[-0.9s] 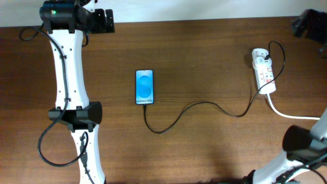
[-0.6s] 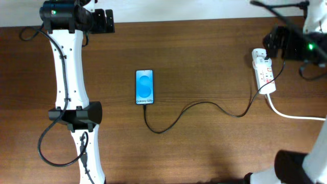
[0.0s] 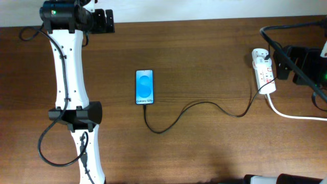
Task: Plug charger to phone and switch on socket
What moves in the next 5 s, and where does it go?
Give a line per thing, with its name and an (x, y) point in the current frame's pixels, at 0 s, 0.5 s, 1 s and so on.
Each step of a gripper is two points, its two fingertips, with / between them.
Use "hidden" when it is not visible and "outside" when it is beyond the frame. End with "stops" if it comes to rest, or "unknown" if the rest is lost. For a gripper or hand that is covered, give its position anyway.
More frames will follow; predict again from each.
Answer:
robot's left gripper: (85, 27)/(112, 24) (85, 27)/(112, 24) (85, 27)/(112, 24) (85, 27)/(112, 24) (85, 27)/(112, 24) (81, 40)/(108, 38) (71, 65)/(100, 61) (80, 100)/(109, 102) (82, 114)/(111, 115) (84, 116)/(112, 118) (84, 116)/(112, 118)
robot's right gripper: (275, 54)/(313, 56) (264, 50)/(304, 46) (238, 100)/(269, 96) (231, 109)/(259, 106) (229, 111)/(256, 109) stops

